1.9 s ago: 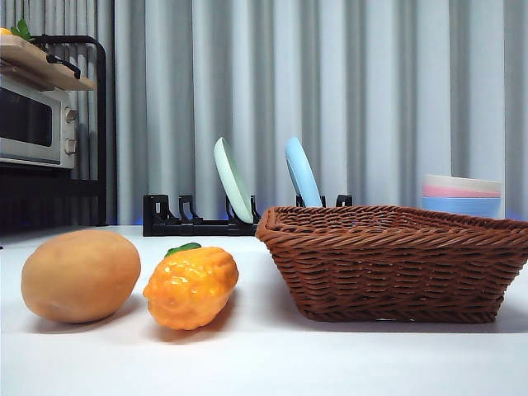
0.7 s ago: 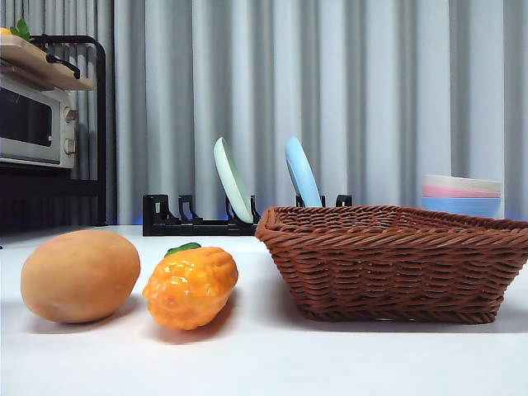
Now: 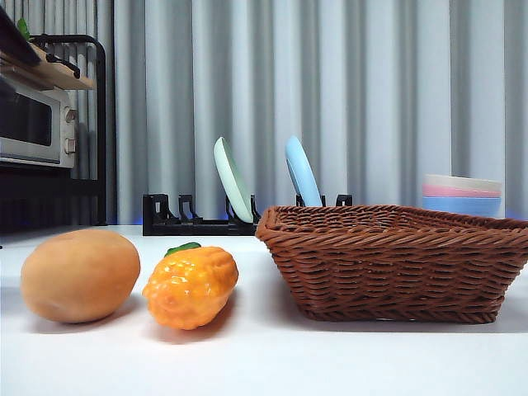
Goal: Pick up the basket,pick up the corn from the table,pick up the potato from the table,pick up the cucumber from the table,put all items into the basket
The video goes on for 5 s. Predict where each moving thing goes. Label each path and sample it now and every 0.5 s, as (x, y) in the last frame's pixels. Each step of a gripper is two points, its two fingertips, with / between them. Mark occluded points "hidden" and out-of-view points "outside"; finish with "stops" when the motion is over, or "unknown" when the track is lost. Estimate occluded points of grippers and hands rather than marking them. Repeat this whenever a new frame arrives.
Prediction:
brown wicker basket: (398, 262) (399, 261) (403, 204) (409, 102) (423, 20) (412, 67) (294, 161) (265, 151) (293, 149) (322, 153) (324, 153)
tan potato: (81, 276) (81, 276) (81, 276) (81, 276) (81, 276) (81, 276) (81, 276) (81, 276) (81, 276) (81, 276) (57, 274)
green cucumber: (185, 256) (185, 256) (185, 256) (185, 256) (181, 249) (160, 209) (210, 16) hidden hidden hidden hidden
left gripper: (15, 96)/(39, 63) (5, 77)/(60, 50) (56, 107)/(109, 67) (121, 158)/(178, 124) (160, 246)/(213, 239) (161, 209)/(181, 208) (200, 8)/(221, 8) (201, 51)/(261, 25) outside (31, 229)/(124, 224) (16, 256)/(104, 266)
right gripper: outside (453, 177)/(505, 200) (446, 150)/(474, 161) (449, 84)/(461, 89) outside (464, 36)/(477, 40) (348, 133)/(360, 135) (332, 124)/(344, 126) (355, 127)/(367, 129) (376, 134)/(387, 135) (376, 134)/(388, 135)

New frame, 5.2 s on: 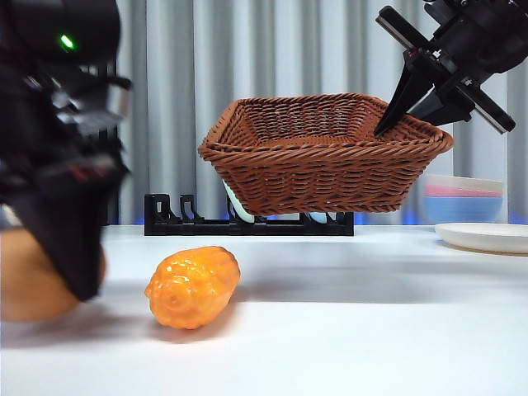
brown wicker basket: (325, 153) (324, 168) (295, 173) (311, 155) (340, 121) (353, 115) (357, 121) (316, 123) (272, 127) (267, 191) (258, 253)
tan potato: (40, 273) hidden (250, 106) (273, 130) (293, 105) (305, 98) (307, 103) (259, 97) (215, 95) (222, 170) (219, 230)
orange-yellow corn cob: (191, 287) (191, 287) (191, 287) (191, 287) (191, 287) (175, 225) (136, 79) hidden (237, 76) (256, 163) (247, 228)
left gripper: (4, 276)/(89, 297) outside (221, 113)/(294, 109) (219, 94)/(292, 70) outside (153, 191)/(235, 184) (139, 70)/(195, 64) outside (206, 73)/(257, 71) outside outside
right gripper: (376, 134)/(388, 135) (372, 142)/(384, 143) (347, 143)/(359, 144) (361, 128)/(373, 130) (389, 100)/(401, 101) (401, 94)/(413, 94) (405, 95)/(417, 96) (371, 85)/(382, 86) (332, 87)/(345, 89) (332, 155)/(344, 155) (330, 171)/(372, 192)

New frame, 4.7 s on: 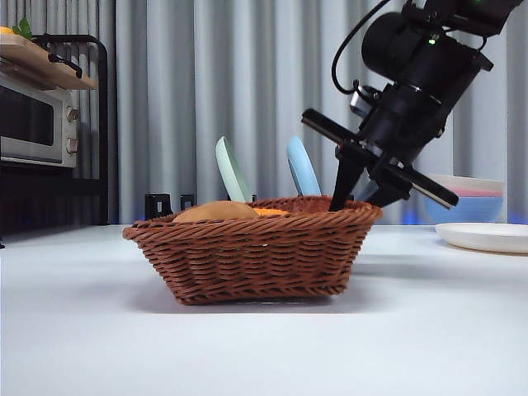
left gripper: outside outside outside (122, 22)/(129, 22) (100, 25)/(107, 23) (76, 22)/(83, 19) outside outside outside outside outside
right gripper: (331, 212)/(343, 215) (330, 133)/(397, 171) (408, 27)/(422, 34) (415, 16)/(418, 20) (437, 65)/(441, 70) (447, 84)/(451, 90) (447, 83)/(451, 89) (447, 83)/(451, 89) (447, 83)/(451, 89) (447, 83)/(451, 89) (455, 79)/(460, 84)

